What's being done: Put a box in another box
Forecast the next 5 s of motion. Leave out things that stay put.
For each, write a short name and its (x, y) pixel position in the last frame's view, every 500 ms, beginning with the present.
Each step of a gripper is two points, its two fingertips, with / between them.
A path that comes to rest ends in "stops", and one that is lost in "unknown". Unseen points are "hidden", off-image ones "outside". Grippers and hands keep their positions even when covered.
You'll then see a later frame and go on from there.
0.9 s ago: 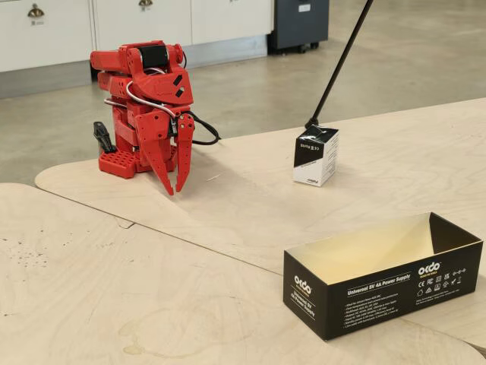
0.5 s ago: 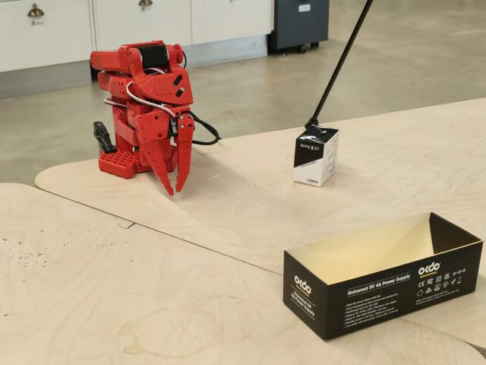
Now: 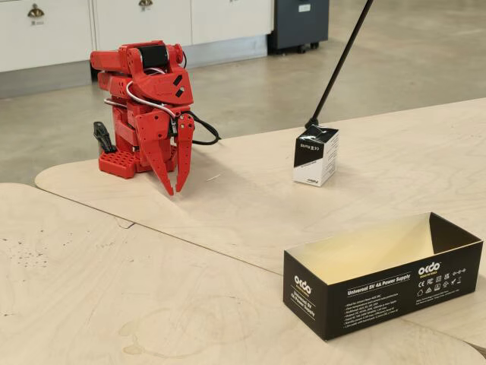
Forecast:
small black and white box: (316, 156) (316, 156) (316, 156) (316, 156) (316, 156) (316, 156) (316, 156) (316, 156) (316, 156) (327, 141) (347, 117)
red robot gripper: (172, 195)/(178, 192) (172, 195)/(178, 192) (172, 195)/(178, 192) (172, 195)/(178, 192) (179, 182)/(199, 175) (218, 143)/(253, 133) (281, 97)/(323, 89) (296, 113)/(340, 111) (297, 141)/(345, 142) (308, 138)/(356, 139) (328, 115)/(372, 114)

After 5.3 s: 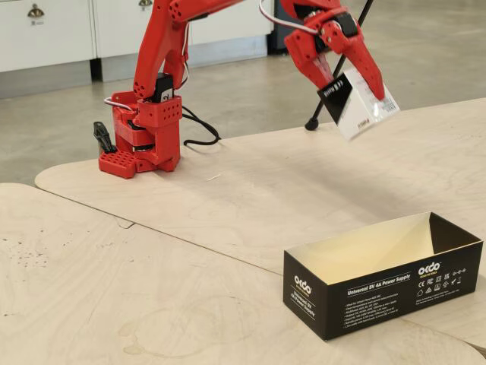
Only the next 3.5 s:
small black and white box: (358, 103) (378, 159) (373, 182) (381, 210) (392, 245) stops
red robot gripper: (339, 101)/(381, 100) (356, 156)/(403, 153) (350, 178)/(398, 176) (350, 195)/(400, 183) (317, 202)/(358, 181) (238, 174)/(253, 167) (204, 188)/(211, 183) (196, 190)/(202, 186)

